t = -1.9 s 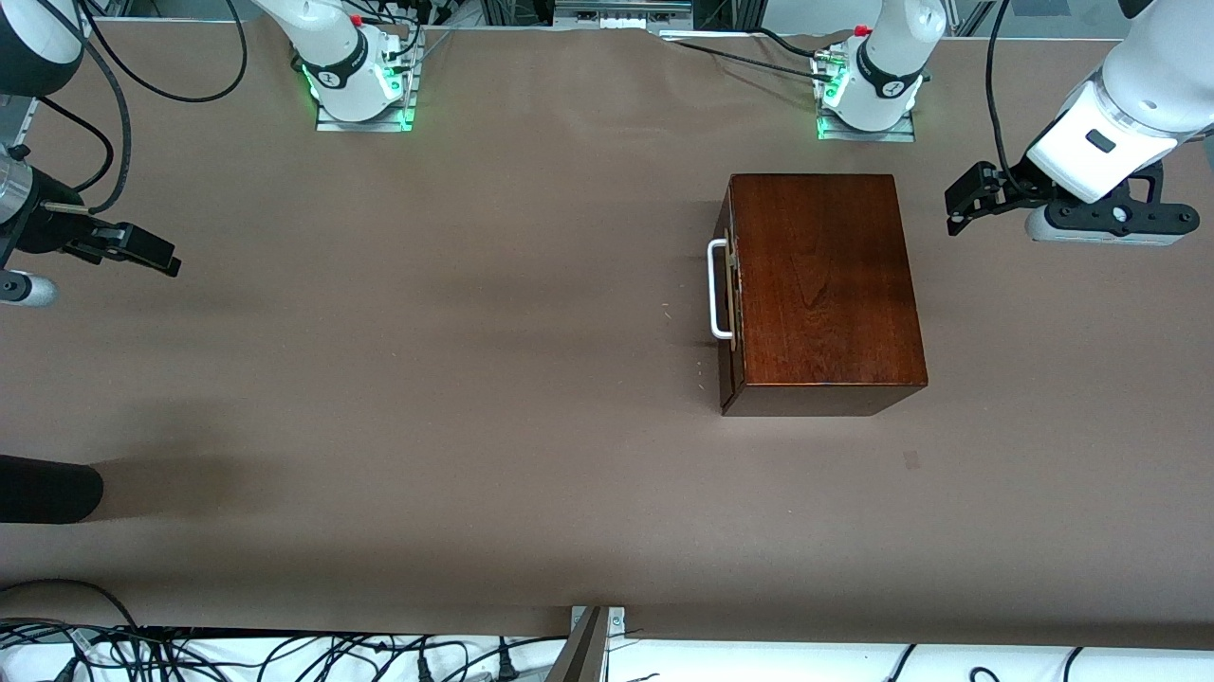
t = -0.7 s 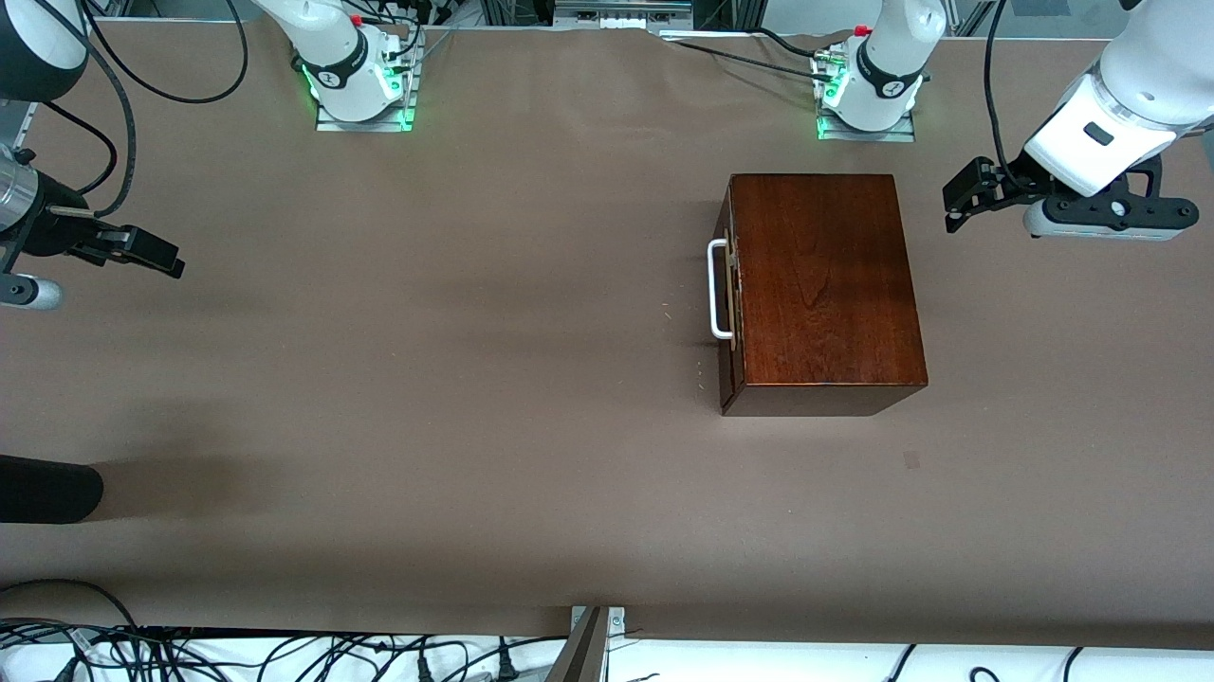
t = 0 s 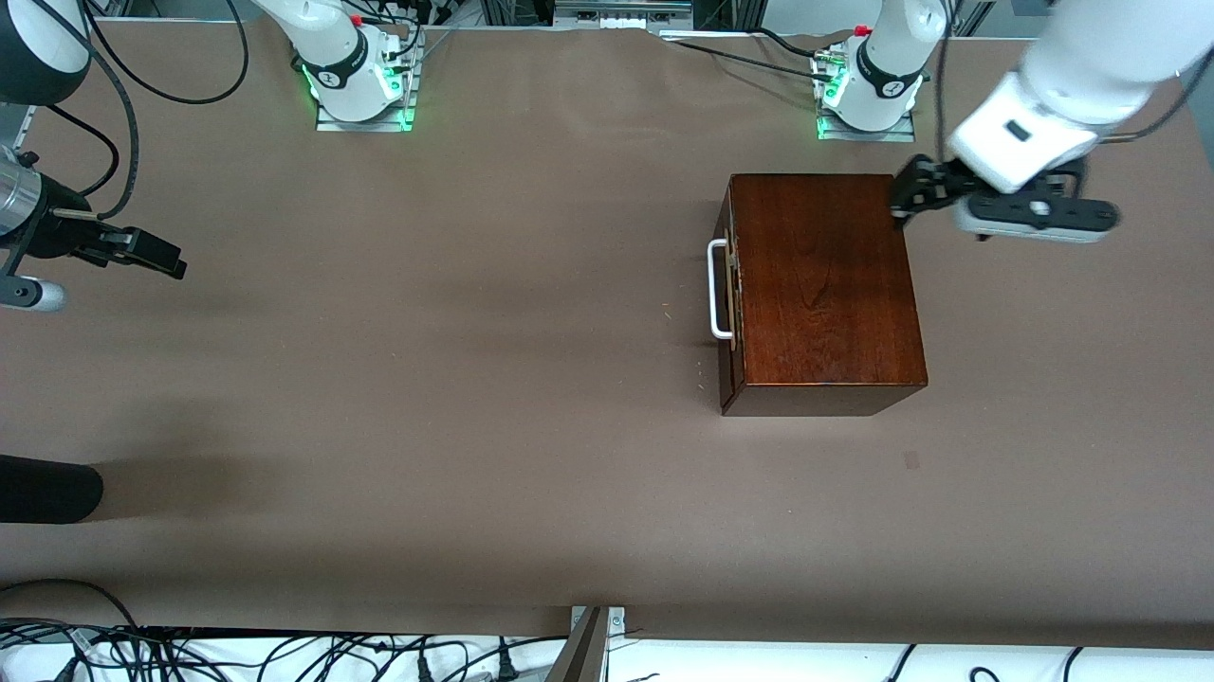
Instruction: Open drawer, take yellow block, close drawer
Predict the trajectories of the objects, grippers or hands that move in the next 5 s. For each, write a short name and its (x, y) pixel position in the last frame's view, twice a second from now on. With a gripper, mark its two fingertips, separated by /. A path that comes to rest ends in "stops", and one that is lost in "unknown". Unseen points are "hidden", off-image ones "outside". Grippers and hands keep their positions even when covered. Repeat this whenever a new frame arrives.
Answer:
wooden drawer with white handle: (816, 292) (816, 292) (816, 292) (816, 292) (816, 292) (816, 292) (812, 292) (804, 292) (794, 292) (786, 292) (776, 292)
robot's left gripper: (899, 223)/(977, 232) (738, 239)/(810, 245) (640, 245)/(699, 244) (646, 272)/(698, 269) (666, 291)/(718, 288) (664, 298)/(716, 296) (669, 303)/(715, 301) (685, 306)/(703, 305) (654, 305)/(690, 304) (639, 305)/(687, 302) (627, 305)/(675, 301)
robot's right gripper: (110, 260)/(179, 272) (114, 263)/(183, 274) (116, 264)/(184, 275) (118, 265)/(187, 276) (120, 266)/(188, 277) (121, 267)/(189, 278) (121, 267)/(189, 278) (123, 267)/(192, 278) (137, 269)/(205, 278) stops

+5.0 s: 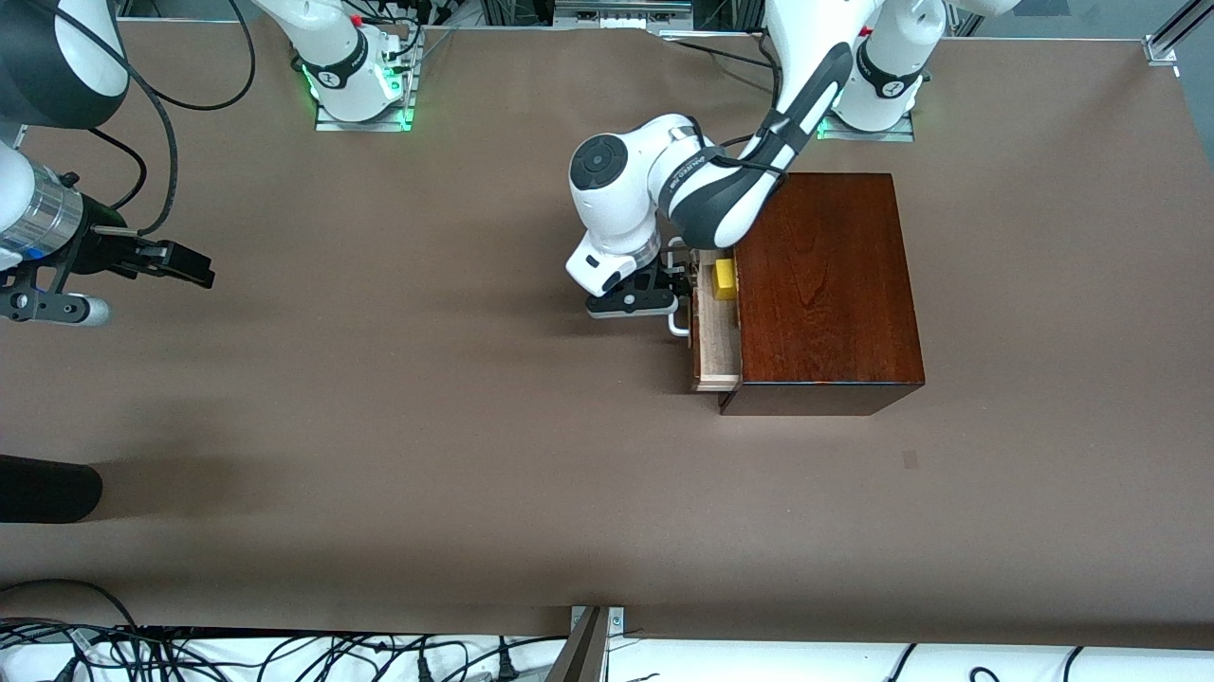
wooden drawer with white handle: (774, 292) (750, 292) (735, 292) stops
yellow block: (730, 278) (708, 277) (693, 277) stops
robot's left gripper: (625, 305)/(673, 301) (602, 303)/(649, 300) (589, 303)/(634, 300) (582, 302)/(633, 300) (582, 302)/(634, 300) (551, 267)/(605, 264) (572, 248)/(631, 242) (653, 238)/(721, 229) (790, 238)/(866, 235) (924, 255)/(1003, 260) (994, 260)/(1075, 266)
robot's right gripper: (138, 272)/(207, 281) (138, 272)/(207, 281) (139, 272)/(207, 281) (140, 273)/(208, 282) (140, 273)/(208, 282) (142, 274)/(211, 282) (162, 275)/(231, 281) (277, 285)/(345, 278) (374, 283)/(439, 266) (481, 280)/(541, 253) (568, 259)/(623, 224)

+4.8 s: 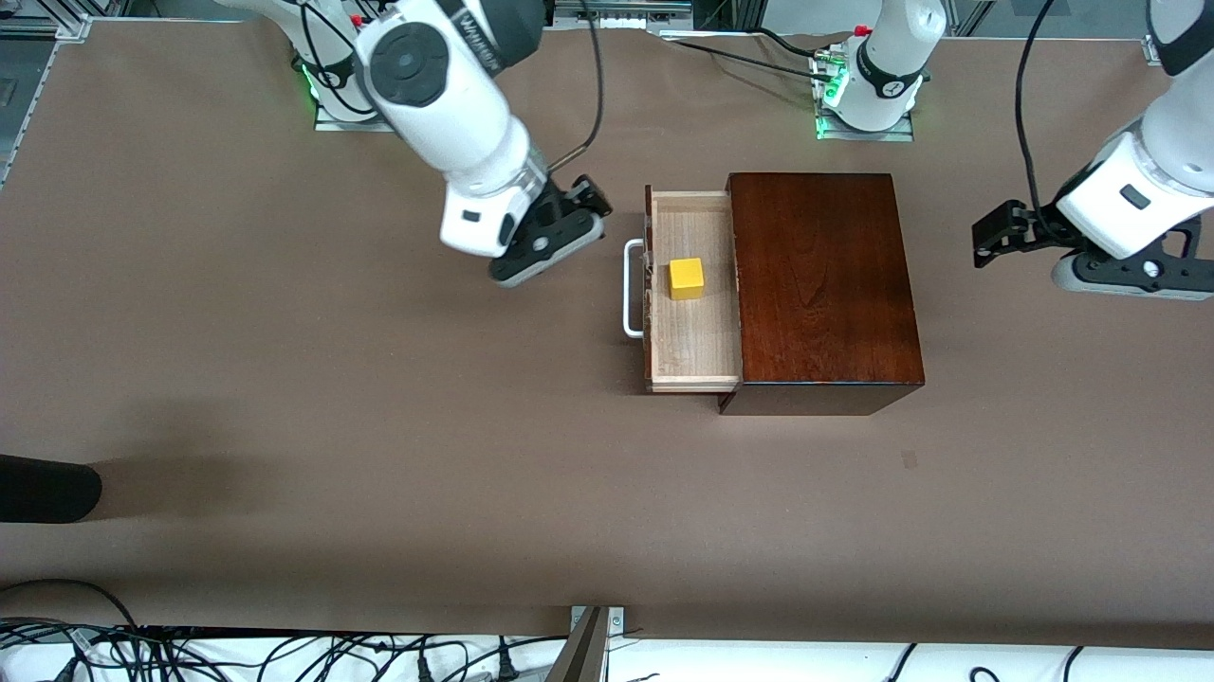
robot's left gripper: (978, 258)/(1059, 265) (1024, 263)/(1106, 267) (1030, 262)/(1112, 265) (1030, 261)/(1112, 265) (1030, 261)/(1112, 264) (1031, 260)/(1112, 264) (1034, 257)/(1117, 261) (1040, 258)/(1124, 261) stops
robot's right gripper: (539, 267)/(597, 235) (591, 255)/(638, 213) (628, 256)/(656, 205) (652, 278)/(666, 225) (669, 284)/(672, 232) (679, 296)/(678, 245) (681, 300)/(679, 250) (686, 294)/(683, 246) (689, 301)/(685, 254) (690, 295)/(687, 267) (688, 291)/(685, 263)

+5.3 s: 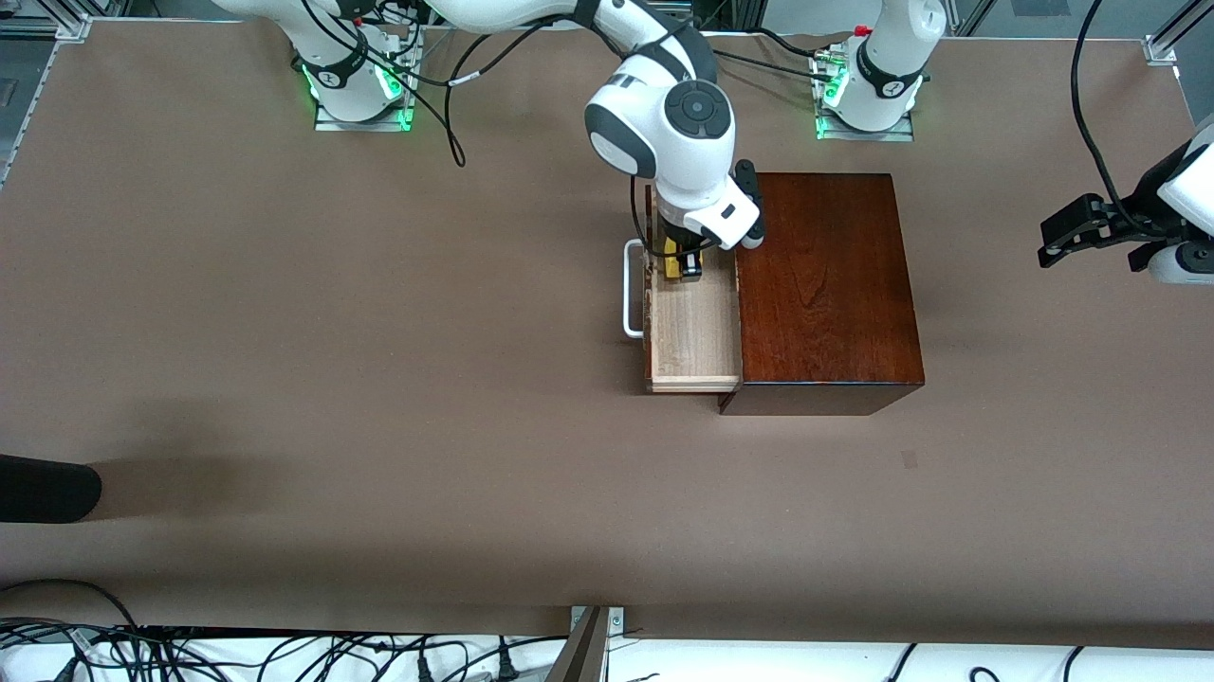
yellow block: (681, 260) (661, 250) (568, 263) (474, 277) (385, 291) (319, 305) (280, 307) (264, 310) (269, 317) (279, 322) (288, 328)
robot's left gripper: (1044, 258)/(1128, 261) (1044, 258)/(1128, 261) (1040, 260)/(1124, 264) (1034, 262)/(1117, 266) (1022, 264)/(1105, 270) (987, 260)/(1069, 269) (907, 243)/(989, 251) (826, 224)/(905, 224) (715, 216)/(786, 204) (602, 235)/(661, 212) (553, 261)/(599, 229)
robot's right gripper: (686, 276)/(683, 248) (667, 268)/(665, 238) (573, 309)/(581, 276) (452, 327)/(477, 299) (361, 319)/(393, 299) (293, 313)/(325, 302) (259, 312)/(290, 307) (252, 312)/(282, 312) (269, 323)/(298, 325) (281, 331)/(308, 332) (278, 333)/(305, 334)

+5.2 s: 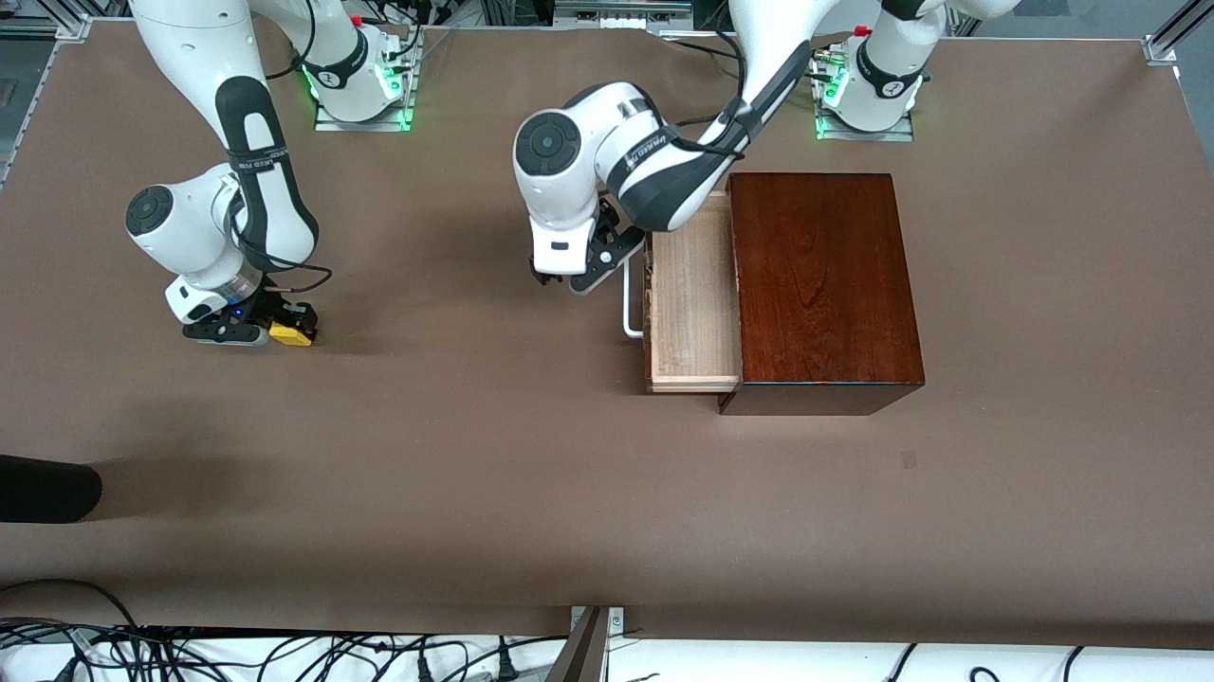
wooden drawer with white handle: (730, 292) (730, 292) (730, 292) (730, 292) (730, 292) (737, 293) (774, 293) (809, 292) stops
robot's left gripper: (556, 274)/(596, 240) (572, 295)/(610, 259) (583, 302)/(615, 272) (590, 288)/(600, 280) (614, 302)/(614, 301) (619, 305)/(619, 304) (650, 303)/(650, 303) (700, 313)/(701, 312) (691, 315)/(706, 304) (680, 293)/(737, 268) (810, 277)/(880, 263)
robot's right gripper: (284, 333)/(310, 335) (288, 339)/(318, 340) (287, 339)/(333, 334) (257, 327)/(304, 318) (230, 338)/(279, 322) (200, 351)/(256, 333) (197, 350)/(255, 333) (211, 351)/(270, 336) (191, 328)/(255, 317) (140, 309)/(206, 303) (106, 262)/(175, 268)

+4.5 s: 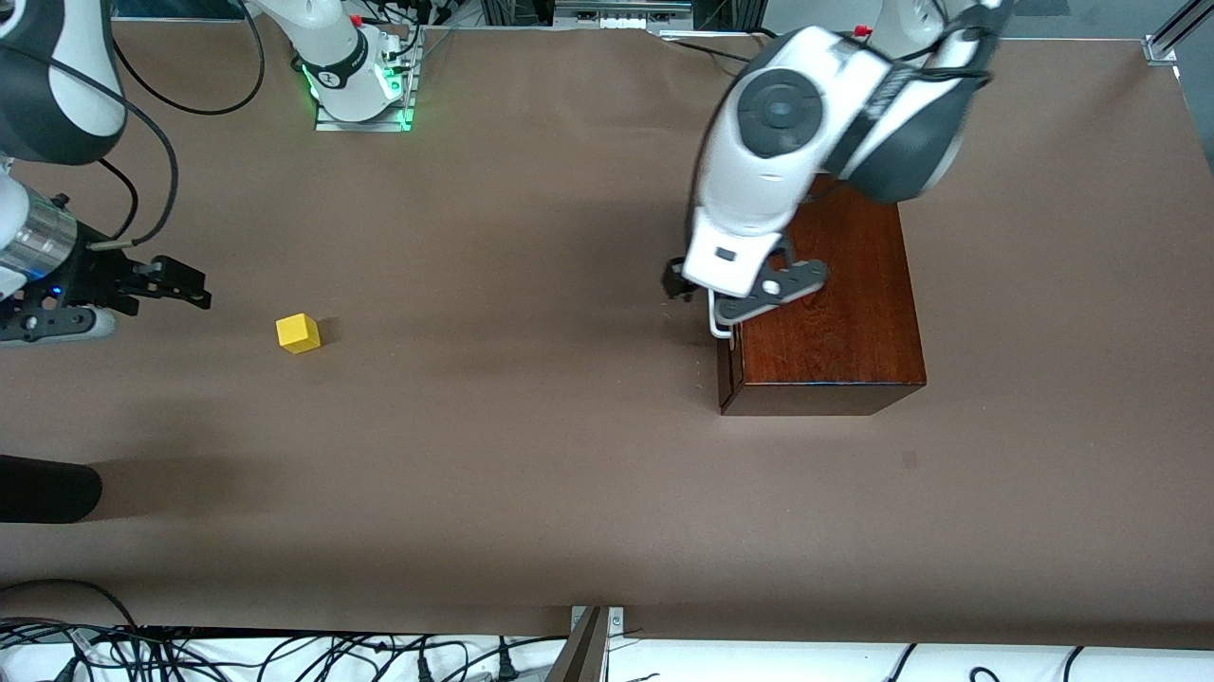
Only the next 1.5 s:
robot's left gripper: (687, 293)/(746, 269) (821, 275)/(892, 262) (940, 252)/(1017, 252) (976, 245)/(1055, 249)
robot's right gripper: (137, 307)/(203, 302) (102, 259)/(171, 266) (84, 240)/(154, 248) (92, 234)/(161, 243)

